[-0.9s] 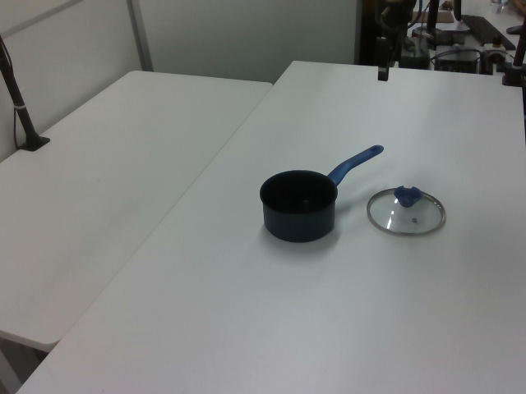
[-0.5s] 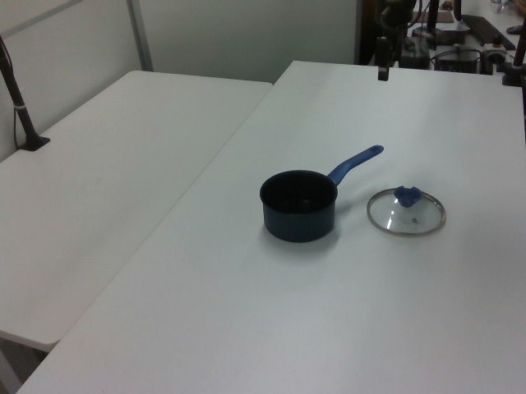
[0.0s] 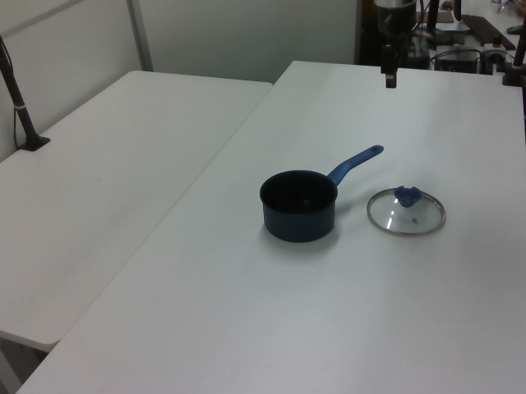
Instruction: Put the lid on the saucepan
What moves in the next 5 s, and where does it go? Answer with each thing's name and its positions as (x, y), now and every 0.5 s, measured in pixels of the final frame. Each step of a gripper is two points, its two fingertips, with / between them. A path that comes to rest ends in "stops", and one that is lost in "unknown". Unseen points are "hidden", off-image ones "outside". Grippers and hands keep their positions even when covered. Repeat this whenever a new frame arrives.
glass lid with blue knob: (406, 211) (406, 211) (406, 211) (405, 211) (401, 199) (381, 161) (341, 159) (316, 174) (305, 183) stops
gripper: (402, 69)/(392, 88) (416, 110)/(412, 132) (419, 169)/(418, 194) (411, 195)/(409, 215) (404, 188)/(402, 204) (393, 139)/(390, 154) (345, 137)/(338, 150) (316, 160)/(306, 173) (311, 168)/(300, 181) stops

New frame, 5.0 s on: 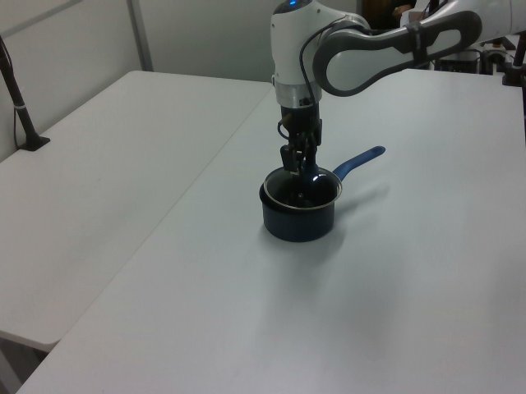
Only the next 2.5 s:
gripper: (310, 170)/(299, 183) (306, 171)/(294, 184) (298, 174)/(283, 189) (296, 165)/(276, 184) (345, 95)/(330, 113) (398, 70)/(387, 88)

